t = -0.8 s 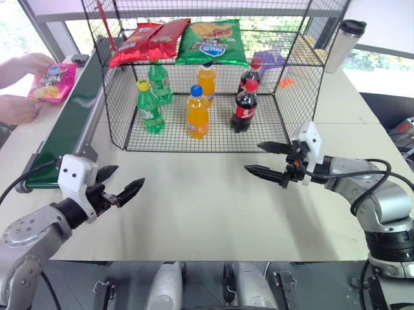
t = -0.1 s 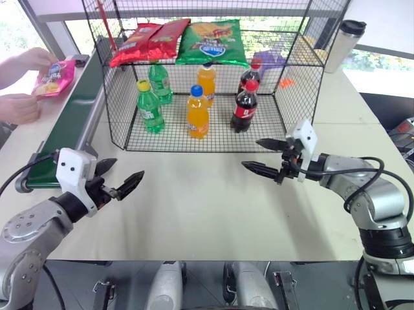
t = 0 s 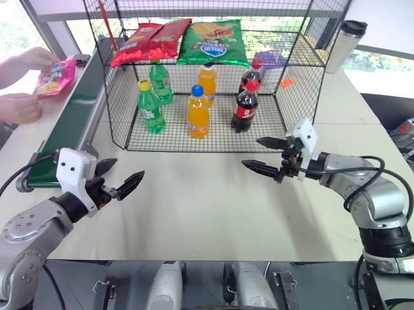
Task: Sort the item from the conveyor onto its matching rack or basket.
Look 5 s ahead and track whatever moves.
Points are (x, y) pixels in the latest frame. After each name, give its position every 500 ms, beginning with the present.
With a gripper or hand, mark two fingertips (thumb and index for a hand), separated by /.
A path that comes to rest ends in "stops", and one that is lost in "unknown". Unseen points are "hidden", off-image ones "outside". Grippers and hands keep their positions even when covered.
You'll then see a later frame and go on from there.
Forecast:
pink chip bag: (56, 77) (55, 78) (79, 54) (88, 64) (87, 87) (77, 109) (69, 130) (65, 142) (56, 161) (48, 173) (53, 158)
left gripper: (118, 159)/(144, 171) (116, 160)/(144, 171) (117, 161)/(145, 172) (117, 160)/(145, 172) (71, 156)/(87, 169) (5, 151)/(5, 166) (25, 143)/(28, 161) (38, 137)/(44, 158) (40, 171)/(43, 182) (41, 192)/(42, 197) (44, 176)/(46, 181)
right gripper: (256, 140)/(241, 161) (254, 140)/(239, 161) (253, 139)/(239, 160) (253, 136)/(238, 157) (237, 130)/(223, 153) (209, 125)/(199, 153) (214, 125)/(204, 152) (218, 125)/(206, 150) (215, 127)/(204, 152) (215, 129)/(204, 152) (219, 125)/(207, 148)
hand on the left: (43, 96)/(40, 101) (43, 96)/(39, 101) (65, 69)/(66, 74) outside outside outside outside outside outside outside outside
hand on the right: (52, 63)/(59, 61) (52, 64)/(58, 61) (73, 41)/(77, 37) (56, 54)/(60, 49) (38, 70)/(43, 65) outside outside outside outside outside outside

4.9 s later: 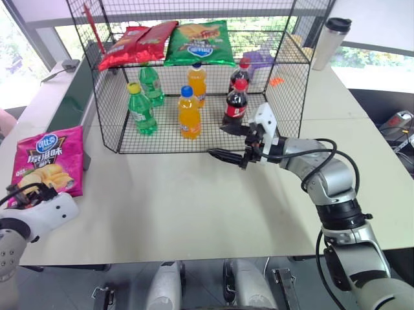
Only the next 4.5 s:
pink chip bag: (47, 165) (78, 126) (109, 87) (145, 66) (171, 69) (205, 58) (260, 38) (270, 30) (265, 20) (261, 19)
left gripper: (40, 184)/(41, 189) (60, 144)/(62, 148) (79, 104)/(83, 108) (106, 82)/(111, 86) (129, 85)/(134, 88) (121, 83)/(129, 90) (119, 83)/(134, 94) (149, 87)/(167, 96) (151, 92)/(168, 99) (151, 94)/(169, 102)
right gripper: (219, 128)/(207, 151) (220, 116)/(209, 138) (220, 104)/(211, 125) (222, 92)/(212, 111) (218, 86)/(207, 97) (234, 72)/(228, 75) (274, 47)/(269, 50) (283, 32)/(280, 37) (271, 24)/(270, 29) (267, 18)/(260, 34)

